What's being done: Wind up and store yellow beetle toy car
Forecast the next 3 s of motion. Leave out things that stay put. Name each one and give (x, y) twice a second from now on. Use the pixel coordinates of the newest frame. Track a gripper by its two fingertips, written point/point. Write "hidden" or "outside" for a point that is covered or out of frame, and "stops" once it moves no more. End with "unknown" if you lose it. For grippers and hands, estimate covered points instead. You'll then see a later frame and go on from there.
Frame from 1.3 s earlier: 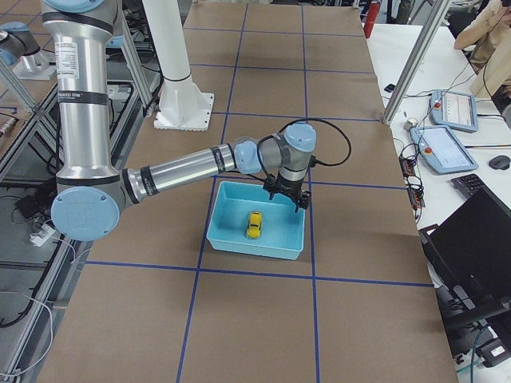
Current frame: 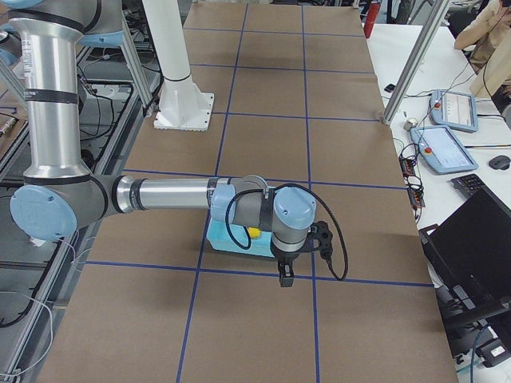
robot's right gripper: (277, 251)/(280, 282) (271, 261)/(274, 292) (281, 252)/(286, 281) stops

